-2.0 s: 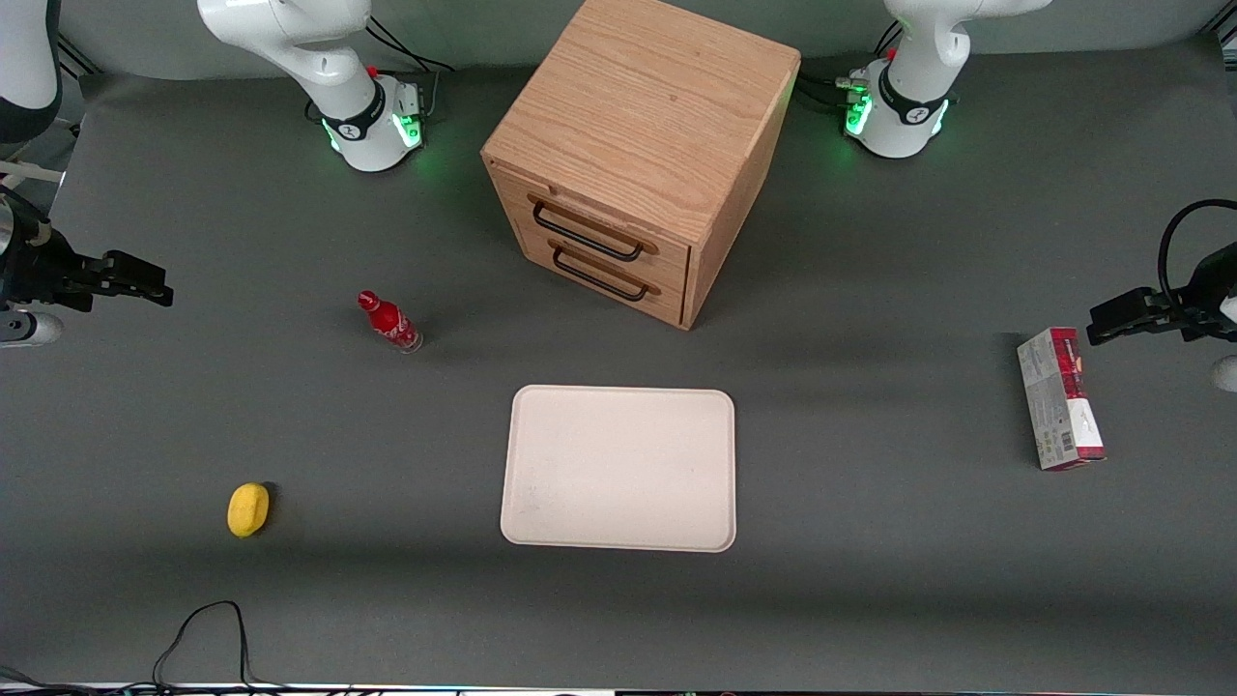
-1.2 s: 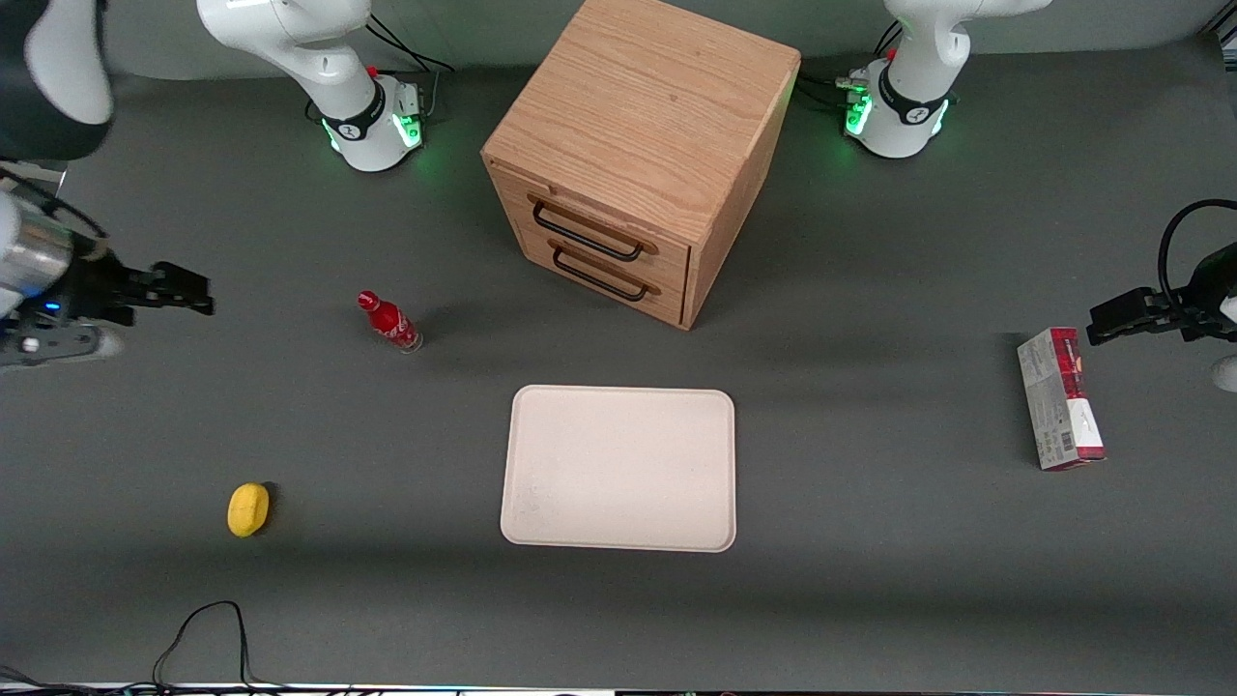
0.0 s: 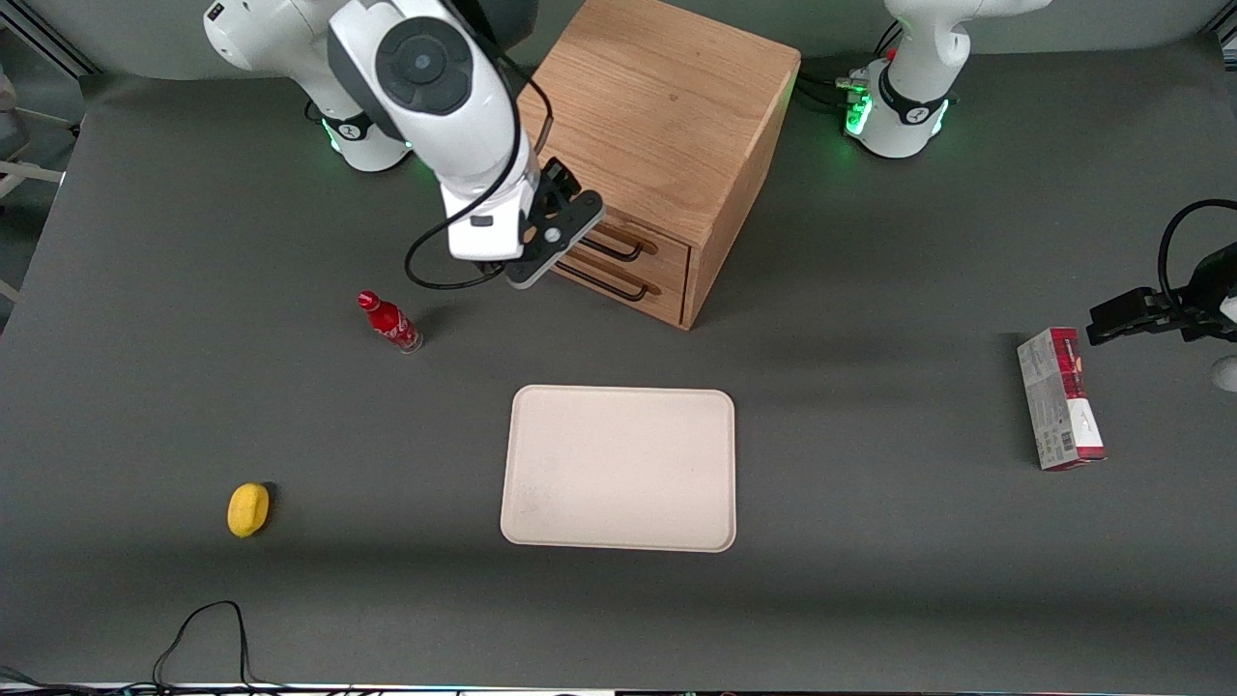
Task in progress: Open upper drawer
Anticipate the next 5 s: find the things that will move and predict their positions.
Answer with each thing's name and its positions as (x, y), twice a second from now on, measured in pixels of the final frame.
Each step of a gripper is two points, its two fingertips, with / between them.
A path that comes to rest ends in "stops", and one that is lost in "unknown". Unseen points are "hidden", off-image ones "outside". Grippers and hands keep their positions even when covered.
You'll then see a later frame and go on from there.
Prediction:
wooden upper drawer with black handle: (632, 160) (632, 160) (632, 160) (632, 160) (632, 160) (632, 160) (632, 160) (628, 166) (619, 183) (603, 211) (585, 241)
gripper: (511, 264)/(561, 217) (556, 238)/(600, 188) (542, 256)/(577, 200) (533, 269)/(565, 212) (540, 281)/(571, 226) (545, 288)/(575, 235) (549, 288)/(578, 236) (550, 294)/(579, 243) (543, 306)/(575, 255) (525, 348)/(558, 298) (495, 385)/(530, 334)

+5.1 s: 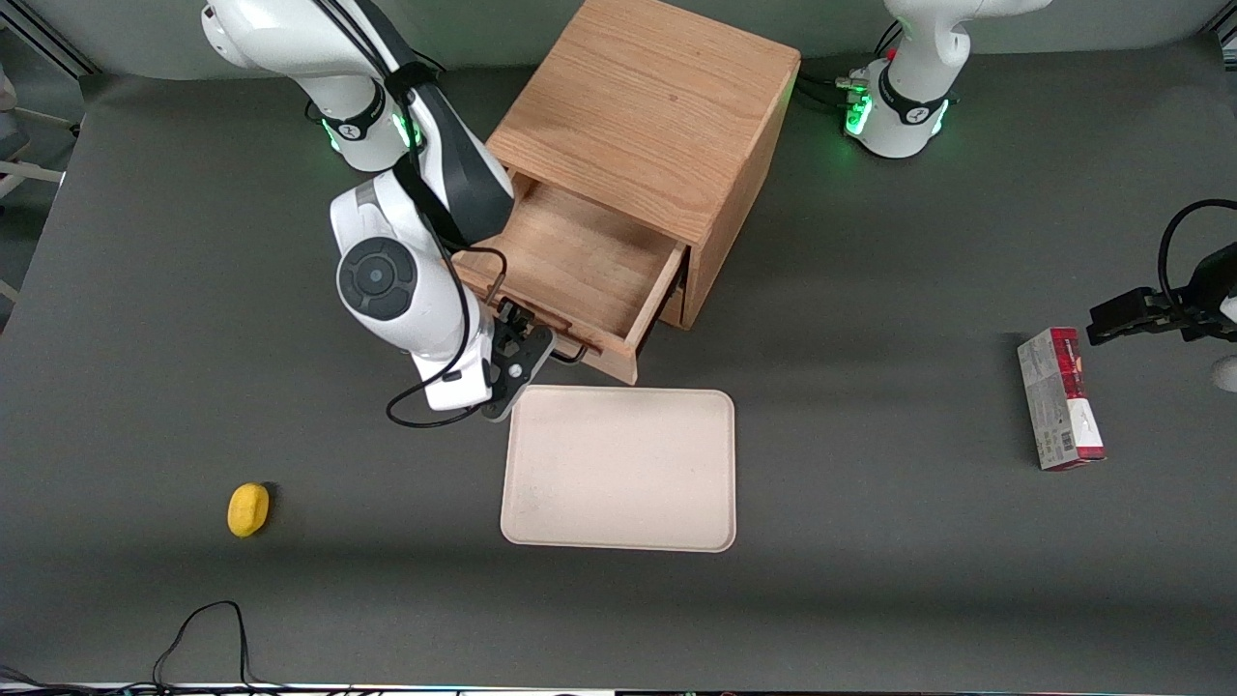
wooden upper drawer with black handle: (582, 247) (564, 276) (558, 288) (551, 299) stops
gripper: (488, 391)/(523, 340) (464, 417)/(501, 365) (470, 429)/(507, 377) (449, 444)/(489, 394) (442, 449)/(483, 398) (385, 433)/(432, 376) (253, 364)/(318, 316) (131, 330)/(207, 313) (107, 310)/(180, 300) (102, 322)/(174, 315) (94, 324)/(167, 317)

